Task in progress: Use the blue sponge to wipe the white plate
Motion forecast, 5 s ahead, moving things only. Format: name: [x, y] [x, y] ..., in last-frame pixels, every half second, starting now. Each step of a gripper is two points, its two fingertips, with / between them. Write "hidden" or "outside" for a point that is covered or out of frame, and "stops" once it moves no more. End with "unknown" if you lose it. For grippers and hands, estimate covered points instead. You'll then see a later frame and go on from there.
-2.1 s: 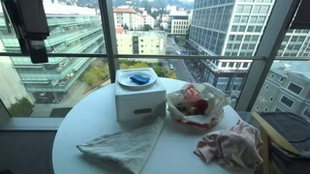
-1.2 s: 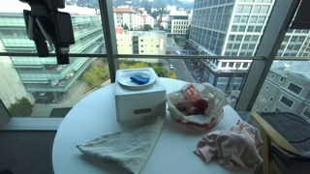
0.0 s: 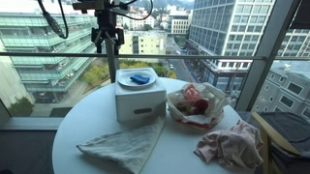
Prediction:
blue sponge: [140, 79] [140, 79] [140, 79] [140, 79] [140, 79] [140, 79] [140, 79] [140, 80] [136, 79] [133, 79] [133, 79]
gripper: [117, 55]/[101, 54] [132, 51]/[114, 51] [140, 55]/[124, 56] [143, 61]/[131, 64] [142, 72]/[133, 76] [143, 74]/[135, 79] [144, 76]/[136, 81] [143, 78]/[136, 82] [137, 78]/[133, 80] [133, 78]/[132, 79] [131, 78]/[129, 79]

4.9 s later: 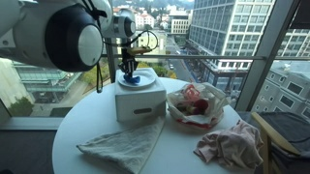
blue sponge: [132, 79] [139, 79] [147, 79] [135, 78] [140, 78] [145, 78] [136, 78] [139, 80] [131, 81] [135, 82] [144, 82]
gripper: [132, 78]/[129, 79] [137, 78]/[134, 78] [147, 78]/[144, 78] [133, 75]/[130, 75] [141, 76]/[138, 76] [146, 77]/[144, 77] [136, 76]/[133, 76] [140, 78]/[138, 78] [129, 78]/[126, 79] [137, 81]/[134, 81] [146, 81]/[143, 81]

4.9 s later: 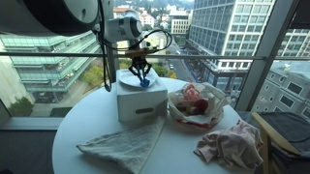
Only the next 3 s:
blue sponge: [144, 83] [145, 80] [138, 78] [133, 77] stops
gripper: [145, 81]/[143, 82] [146, 78]/[144, 79] [138, 75]/[136, 76] [132, 75]/[130, 75] [136, 76]/[134, 77] [139, 68]/[129, 71] [136, 47]/[120, 51]

